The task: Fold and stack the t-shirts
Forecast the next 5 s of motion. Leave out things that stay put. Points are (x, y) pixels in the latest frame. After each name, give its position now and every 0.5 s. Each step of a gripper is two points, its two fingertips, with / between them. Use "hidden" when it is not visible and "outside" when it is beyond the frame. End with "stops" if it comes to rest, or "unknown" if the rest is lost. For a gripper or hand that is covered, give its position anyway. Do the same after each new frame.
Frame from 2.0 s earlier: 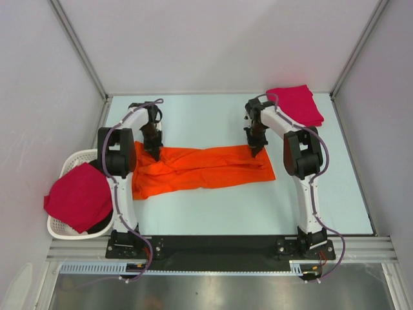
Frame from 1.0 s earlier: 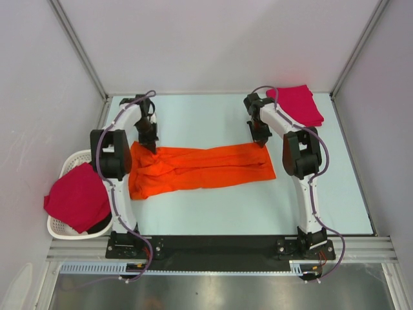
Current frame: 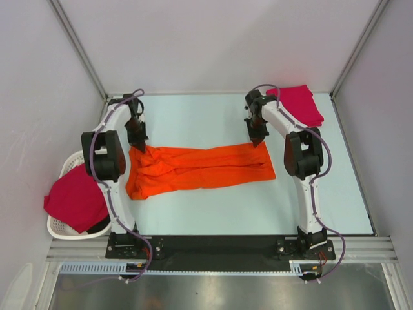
orange t-shirt: (196, 169) (196, 169) (197, 167) (198, 162) stops
robot's left gripper: (145, 152)/(145, 152) (149, 154)/(149, 154) (151, 153)/(151, 153) (165, 136)/(165, 136) (159, 137)/(166, 134) (149, 121)/(157, 118) (156, 168)/(156, 168) (152, 167)/(162, 165) (153, 169)/(164, 167) stops
robot's right gripper: (255, 146)/(255, 146) (255, 151)/(255, 151) (256, 150)/(256, 150) (256, 142)/(256, 142) (258, 140)/(258, 140) (261, 132)/(261, 132) (264, 156)/(266, 156) (273, 156)/(281, 161) (268, 162)/(274, 166) (261, 165)/(266, 166) (267, 165)/(267, 165)

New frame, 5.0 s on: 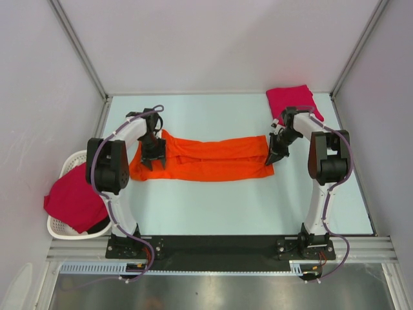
robot's left gripper: (153, 170)/(164, 168) (152, 169)/(165, 168) (158, 161)/(158, 161) (152, 172)/(152, 172) (137, 177)/(137, 177) (132, 180)/(132, 180) (133, 156)/(133, 156) (160, 160)/(160, 160) (188, 150)/(188, 150) (192, 168)/(192, 168) (181, 178)/(181, 178)
robot's right gripper: (267, 165)/(267, 165) (267, 164)/(274, 166) (268, 142)/(268, 142) (260, 168)/(260, 168) (262, 173)/(262, 173) (263, 172)/(263, 172) (255, 131)/(255, 131) (242, 139)/(242, 139) (228, 136)/(228, 136) (221, 145)/(221, 145) (229, 153)/(229, 153)

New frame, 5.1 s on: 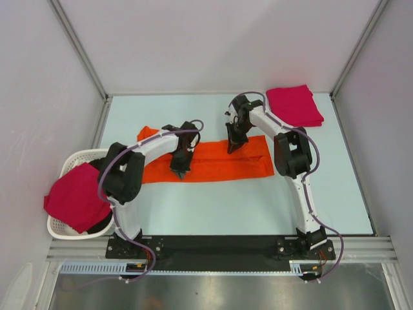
robot's left gripper: (182, 178)/(182, 178) (188, 173)/(188, 173) (186, 172)/(186, 172) (183, 160)/(183, 160) (183, 170)/(183, 170) (181, 161)/(189, 163) (165, 147)/(182, 148) (165, 140)/(185, 139) (178, 129)/(198, 129) (184, 144)/(203, 148) (185, 151)/(185, 151)
robot's right gripper: (229, 153)/(229, 153) (225, 150)/(225, 150) (231, 157)/(231, 157) (233, 169)/(233, 169) (235, 152)/(235, 152) (236, 142)/(236, 142) (243, 158)/(244, 158) (255, 141)/(262, 142) (253, 127)/(261, 128) (220, 135)/(232, 132) (244, 148)/(252, 148)

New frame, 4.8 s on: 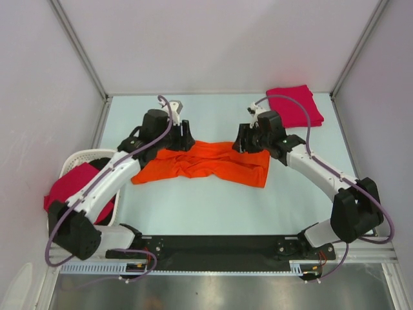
robot's left gripper: (182, 140)/(194, 142) (165, 160)/(173, 159) (141, 159)/(158, 156) (134, 166)/(151, 163) (134, 167)/(151, 165) (140, 167)/(145, 166) (143, 174)/(143, 174) (141, 175)/(141, 175) (139, 175)/(139, 175) (140, 170)/(140, 170) (131, 155)/(152, 151)
robot's right gripper: (234, 147)/(243, 146) (248, 157)/(256, 157) (270, 163)/(279, 165) (264, 179)/(272, 182) (259, 185)/(267, 189) (252, 183)/(252, 183) (256, 182)/(256, 182) (262, 181)/(262, 181) (269, 179)/(269, 179) (272, 179)/(274, 180) (268, 164)/(285, 169)

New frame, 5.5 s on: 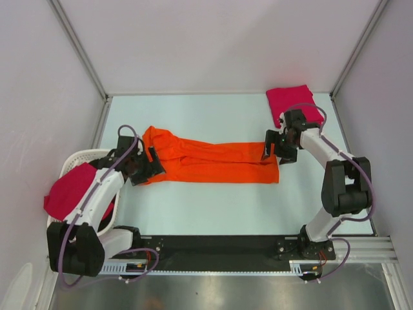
robot's left gripper: (148, 180)/(164, 172) (146, 180)/(163, 171) (147, 181)/(163, 173) (144, 186)/(161, 177) (131, 180)/(150, 171) (138, 185)/(154, 178) (149, 179)/(149, 179) (147, 172)/(147, 172) (147, 151)/(147, 151) (144, 136)/(159, 132) (140, 149)/(160, 144)
robot's right gripper: (263, 159)/(280, 163) (271, 150)/(286, 157) (265, 143)/(277, 149) (266, 148)/(266, 148) (263, 149)/(263, 149) (263, 150)/(263, 150) (262, 152)/(262, 152) (272, 170)/(272, 170) (273, 181)/(273, 181) (259, 187)/(275, 193) (254, 162)/(273, 166)

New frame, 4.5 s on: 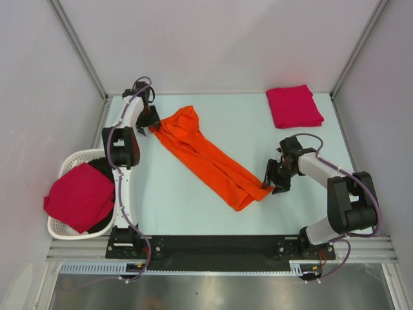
robot's left gripper: (146, 136)/(158, 131) (140, 148)/(159, 143) (179, 170)/(179, 170) (219, 171)/(219, 171) (229, 182)/(229, 182) (218, 187)/(218, 187) (218, 187)/(218, 187) (213, 187)/(213, 187) (203, 157)/(225, 162) (193, 109)/(193, 109) (174, 129)/(174, 129)
robot's right gripper: (261, 188)/(273, 192) (255, 163)/(274, 167) (246, 171)/(254, 172) (246, 169)/(246, 169) (243, 175)/(243, 175) (242, 181)/(242, 181) (241, 182)/(241, 182) (237, 187)/(237, 187) (242, 146)/(252, 144) (242, 130)/(242, 130) (214, 113)/(214, 113)

